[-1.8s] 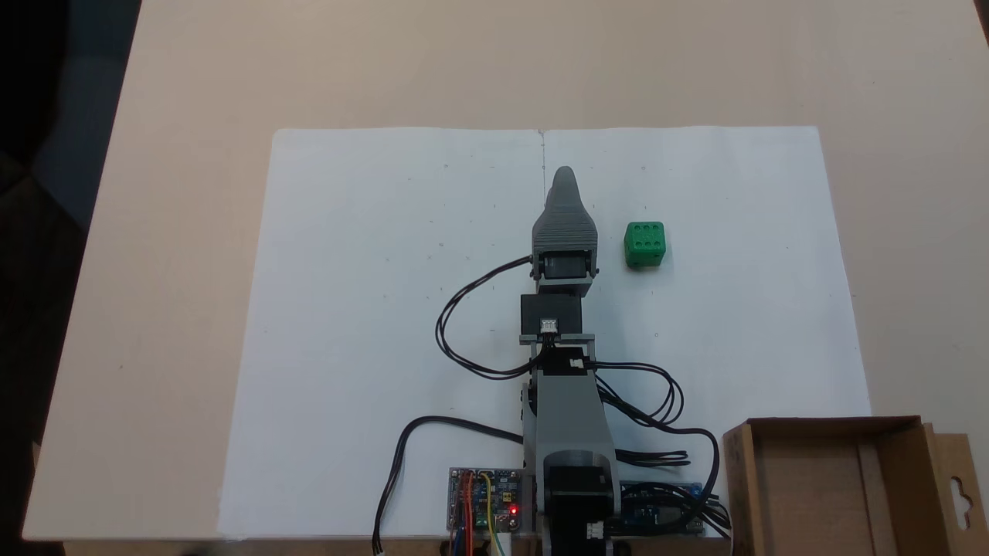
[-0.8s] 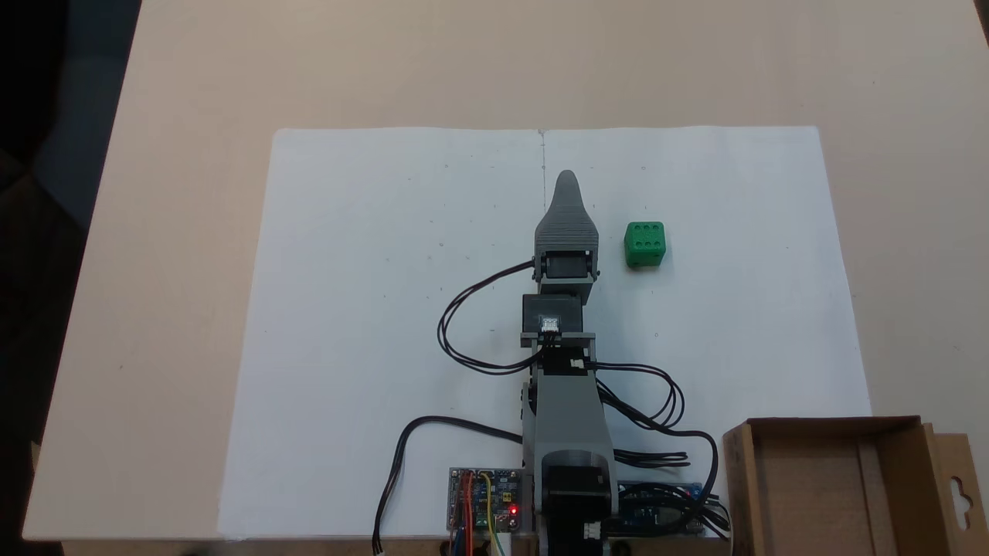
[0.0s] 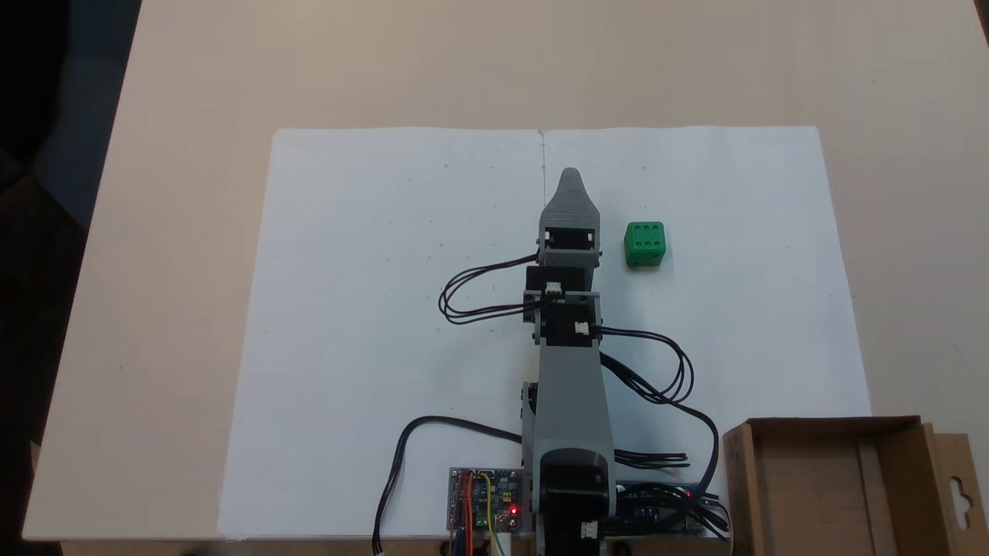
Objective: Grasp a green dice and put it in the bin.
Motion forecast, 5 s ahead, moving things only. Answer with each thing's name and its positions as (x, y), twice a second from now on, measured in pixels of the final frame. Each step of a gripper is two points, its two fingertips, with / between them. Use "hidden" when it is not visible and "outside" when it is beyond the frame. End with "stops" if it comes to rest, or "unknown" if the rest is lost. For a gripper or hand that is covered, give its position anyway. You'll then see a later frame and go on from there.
gripper: (566, 155)/(557, 199) (584, 149)/(573, 204) (620, 164)/(602, 219) (626, 168)/(618, 221) (632, 184)/(632, 235) (638, 178)/(638, 227) (651, 178)/(649, 227) (648, 186)/(647, 234) (643, 193)/(644, 240) stops

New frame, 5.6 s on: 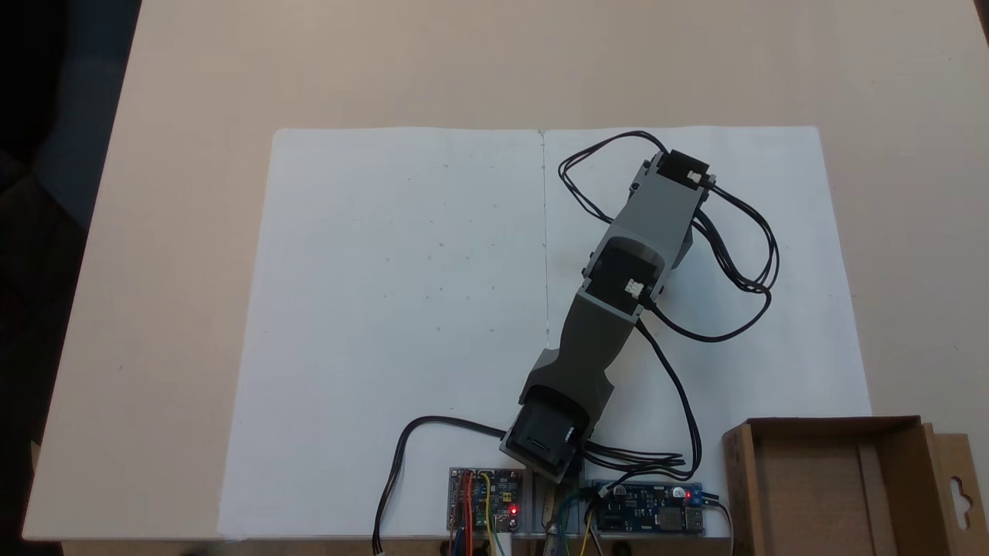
gripper: (651, 208)/(651, 235) (653, 207)/(653, 231) (678, 180)/(674, 206) (770, 187)/(748, 209) (897, 318)/(861, 327) (928, 432)/(889, 430) (930, 488)/(890, 480) (962, 497)/(884, 484) outside/(922, 392) (900, 89)/(844, 133) (621, 16)/(600, 73)

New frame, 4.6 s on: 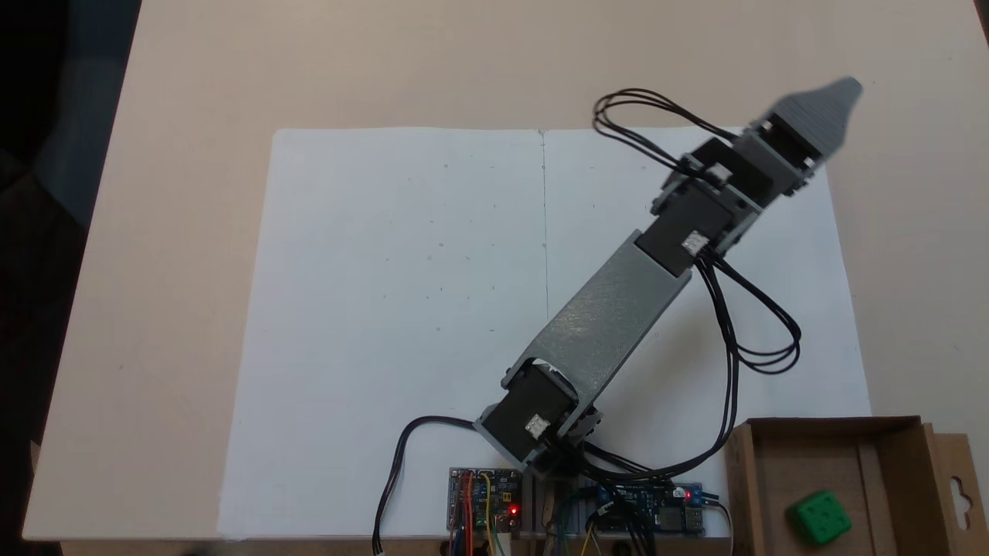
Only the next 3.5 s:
gripper: (850, 49)/(800, 98) (584, 42)/(568, 98) (558, 178)/(548, 223) (559, 206)/(550, 245) (565, 183)/(554, 216) (573, 174)/(560, 196) (574, 172)/(561, 188) unknown

